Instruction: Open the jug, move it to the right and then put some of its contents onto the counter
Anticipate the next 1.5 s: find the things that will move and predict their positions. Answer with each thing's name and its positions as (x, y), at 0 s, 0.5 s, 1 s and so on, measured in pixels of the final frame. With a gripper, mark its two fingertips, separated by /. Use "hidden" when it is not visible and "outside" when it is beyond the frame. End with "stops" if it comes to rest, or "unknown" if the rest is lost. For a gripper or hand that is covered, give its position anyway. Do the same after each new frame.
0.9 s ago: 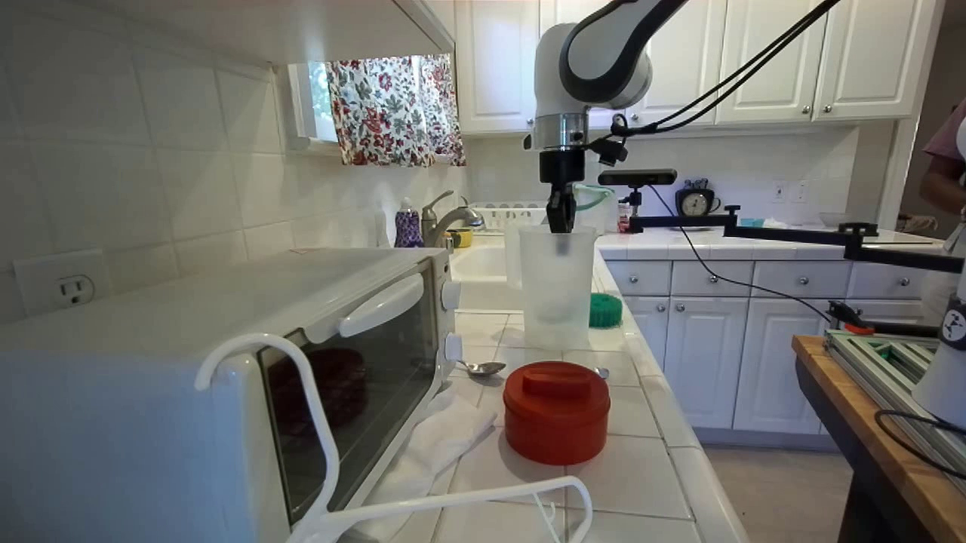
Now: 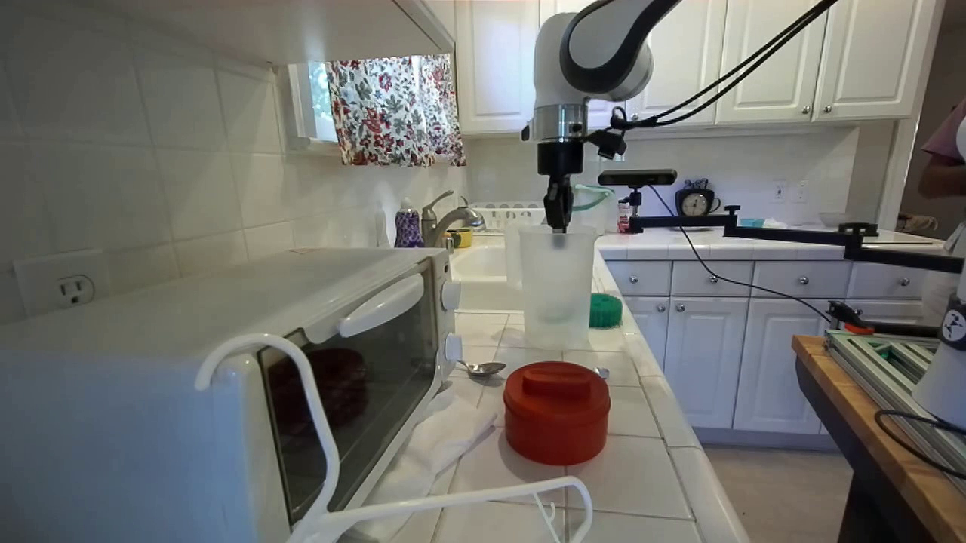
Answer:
gripper: (560, 248)/(560, 248) (561, 183)/(561, 183) (558, 243)/(560, 245) (554, 243)/(561, 248)

